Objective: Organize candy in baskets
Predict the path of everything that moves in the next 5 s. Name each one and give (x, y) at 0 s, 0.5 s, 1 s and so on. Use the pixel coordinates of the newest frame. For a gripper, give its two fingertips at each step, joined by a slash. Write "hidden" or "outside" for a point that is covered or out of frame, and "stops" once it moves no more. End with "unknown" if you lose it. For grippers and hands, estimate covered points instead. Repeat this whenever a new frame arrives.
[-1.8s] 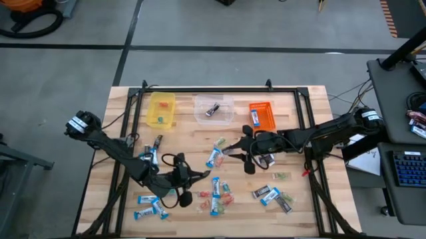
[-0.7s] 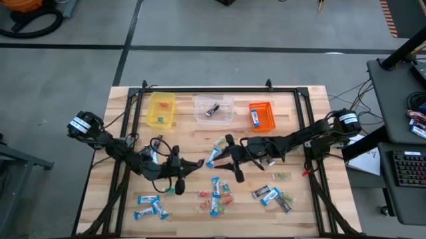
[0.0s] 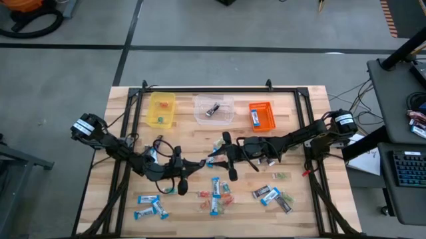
dark brown mini candy bar: (204, 162) (204, 161) (204, 161) (204, 161) (204, 161) (205, 159) (204, 156) (211, 138) hidden hidden (226, 110)
robot's left gripper: (202, 166)/(202, 166) (202, 165)/(202, 165) (202, 165)/(202, 166) (202, 165)/(202, 166) (202, 165)/(202, 165) (204, 162)/(204, 162) (204, 160)/(205, 163) (201, 158)/(203, 164) (199, 156)/(201, 162) (187, 154)/(190, 158) (156, 156)/(160, 158)
robot's right gripper: (209, 162)/(208, 156) (208, 160)/(207, 153) (207, 159)/(207, 153) (207, 158)/(207, 150) (208, 163)/(207, 151) (203, 162)/(202, 153) (202, 159)/(202, 158) (207, 127)/(208, 127) (223, 106)/(225, 104) (221, 109)/(226, 104) (218, 122)/(222, 116)

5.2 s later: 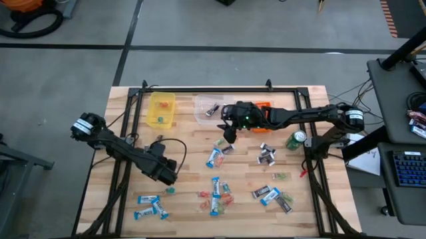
blue and white candy bar: hidden hidden hidden hidden hidden (194, 158) (202, 159) (206, 154) (219, 140) hidden hidden
robot's left gripper: (154, 156)/(158, 158) (150, 156)/(155, 157) (152, 156)/(155, 157) (155, 157)/(155, 157) (169, 159)/(169, 159) (195, 158)/(195, 158) (203, 160)/(203, 160) (203, 160)/(203, 160) (201, 159)/(201, 159) (194, 156)/(194, 156) (193, 158)/(193, 158)
robot's right gripper: (218, 125)/(221, 119) (218, 126)/(221, 119) (218, 126)/(221, 119) (219, 127)/(222, 121) (219, 137)/(221, 130) (208, 160)/(208, 151) (205, 159)/(206, 151) (206, 156)/(206, 155) (214, 142)/(214, 141) (263, 105)/(263, 105) (262, 113)/(264, 111)

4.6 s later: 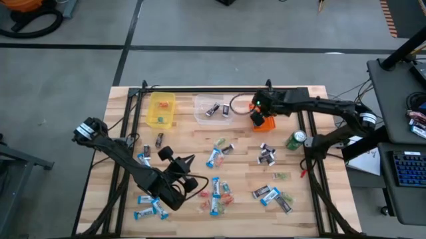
dark brown mini candy bar: (159, 140) (159, 140) (159, 140) hidden hidden hidden hidden (200, 160) (204, 164) (208, 170) (212, 174)
robot's left gripper: (194, 155)/(194, 155) (191, 159)/(191, 159) (163, 154)/(163, 154) (161, 146)/(161, 146) (156, 141)/(161, 143) (156, 141)/(162, 143) (160, 144)/(161, 144) (193, 160)/(193, 160) (202, 170)/(202, 170) (208, 173)/(208, 173) (212, 177)/(212, 177)
robot's right gripper: (264, 109)/(264, 109) (261, 113)/(264, 111) (257, 108)/(261, 104) (249, 111)/(253, 107) (246, 113)/(250, 109) (246, 113)/(250, 109) (245, 115)/(249, 111) (234, 134)/(236, 129) (220, 162)/(219, 155) (214, 173)/(211, 161) (213, 178)/(210, 170)

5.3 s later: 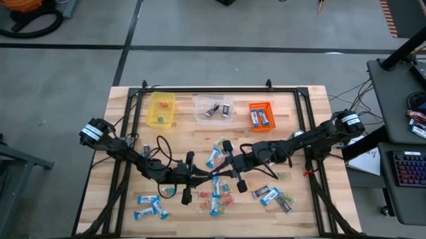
dark brown mini candy bar: (212, 174) (213, 165) (222, 112) (220, 109) (220, 109) (224, 117) stops
robot's left gripper: (212, 176)/(212, 178) (207, 171)/(207, 176) (194, 158)/(195, 161) (192, 154)/(193, 156) (188, 149)/(189, 151) (191, 152)/(193, 154) (200, 155)/(202, 158) (209, 157)/(213, 164) (209, 155)/(213, 160) (208, 157)/(208, 157) (206, 159)/(206, 159)
robot's right gripper: (212, 174)/(212, 173) (211, 158)/(211, 158) (219, 106)/(220, 106) (217, 108)/(219, 106) (217, 107)/(221, 103) (219, 121)/(221, 116) (227, 137)/(228, 132) (229, 151)/(230, 145) (229, 153)/(230, 147) stops

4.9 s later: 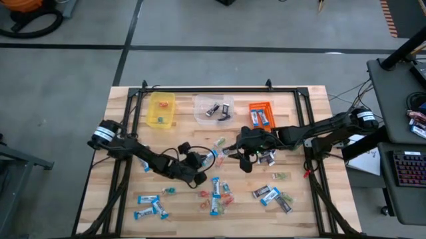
blue and white candy bar: (209, 158) (209, 158) (209, 158) (207, 157) (213, 161) (219, 163) (221, 163) (223, 162) (224, 161) hidden hidden
robot's left gripper: (206, 157)/(206, 157) (207, 161)/(208, 163) (204, 156)/(207, 164) (203, 158)/(203, 159) (209, 164)/(209, 164) (216, 166)/(216, 166) (218, 166)/(218, 167) (218, 165)/(219, 165) (219, 163)/(219, 164) (218, 160)/(219, 164) (214, 159)/(215, 163)
robot's right gripper: (229, 156)/(229, 150) (229, 158)/(229, 152) (228, 159)/(229, 153) (228, 159)/(229, 153) (228, 164)/(226, 158) (227, 165)/(226, 158) (227, 165)/(225, 158) (226, 163)/(224, 156) (225, 162)/(224, 162) (227, 157)/(227, 156) (257, 111)/(258, 111)

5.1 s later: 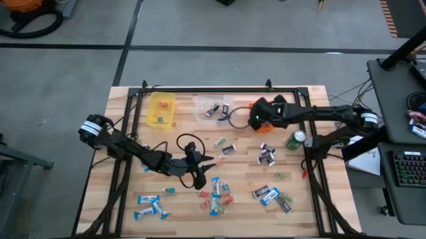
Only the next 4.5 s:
pink candy in clear wrapper: (219, 161) (219, 161) (219, 161) (218, 161) (218, 160) (213, 158) (205, 155) hidden hidden hidden
robot's left gripper: (214, 159)/(215, 164) (213, 158)/(215, 162) (216, 158)/(218, 162) (219, 158)/(222, 165) (216, 157)/(221, 166) (218, 162)/(220, 165) (211, 159)/(212, 161) (171, 126)/(173, 128) (158, 118)/(159, 119) (159, 117)/(163, 122)
robot's right gripper: (261, 108)/(261, 108) (258, 108)/(262, 106) (255, 111)/(259, 108) (255, 112)/(259, 109) (253, 113)/(257, 110) (253, 114)/(257, 111) (253, 114)/(256, 111) (252, 116)/(256, 112) (253, 115)/(257, 112) (254, 130)/(257, 126)

